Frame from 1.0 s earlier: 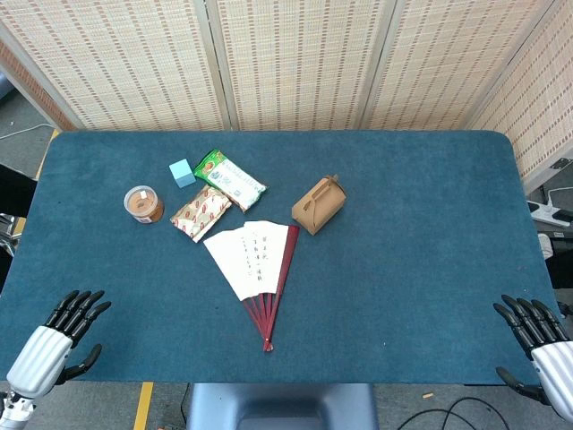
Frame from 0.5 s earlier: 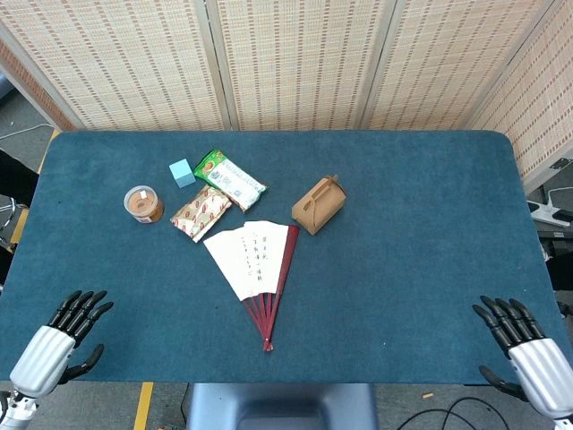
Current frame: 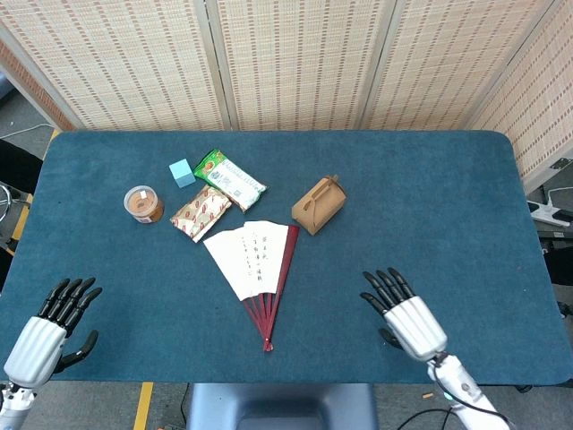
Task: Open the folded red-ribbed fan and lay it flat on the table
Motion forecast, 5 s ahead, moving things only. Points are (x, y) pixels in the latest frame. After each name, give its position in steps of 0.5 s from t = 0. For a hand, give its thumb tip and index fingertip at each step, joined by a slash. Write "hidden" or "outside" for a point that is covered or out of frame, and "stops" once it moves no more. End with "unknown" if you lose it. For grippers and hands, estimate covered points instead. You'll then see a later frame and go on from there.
red-ribbed paper folding fan: (258, 271) (258, 271) (248, 269) (246, 269) (246, 269) (243, 267) (242, 277) (232, 270) (212, 264) (200, 267) (192, 273)
left robot hand: (95, 331)/(101, 289) (87, 318)/(91, 276) (79, 314)/(83, 271) (78, 313)/(81, 271) (74, 312)/(76, 270) (74, 312)/(75, 269) (104, 311)/(108, 272) (163, 312)/(164, 264) (192, 305)/(192, 257) (197, 298)/(196, 252) (198, 292)/(192, 247)
right robot hand: (381, 330)/(361, 294) (290, 277)/(286, 254) (271, 272)/(265, 245) (263, 267)/(258, 243) (254, 269)/(248, 245) (248, 265)/(242, 240) (236, 261)/(227, 233) (230, 239)/(223, 213) (209, 234)/(204, 208) (198, 237)/(194, 212) (191, 239)/(186, 214)

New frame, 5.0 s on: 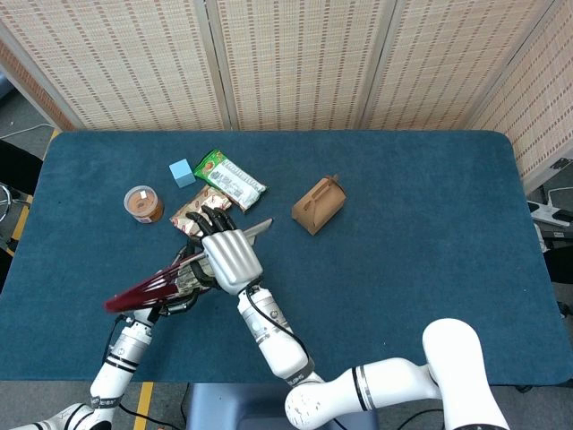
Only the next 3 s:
red-ribbed paper folding fan: (192, 273) (213, 255) (240, 252) (260, 271) (290, 285) (304, 297) (304, 297)
left robot hand: (198, 292)/(192, 247) (167, 277)/(176, 237) (153, 279)/(163, 247) (143, 278)/(148, 242) (135, 280)/(131, 243) (129, 289)/(124, 250) (107, 309)/(107, 265)
right robot hand: (191, 239)/(186, 214) (221, 218)/(215, 189) (256, 250)/(248, 204) (299, 289)/(286, 245) (335, 330)/(313, 287) (383, 321)/(370, 290) (448, 325)/(440, 263)

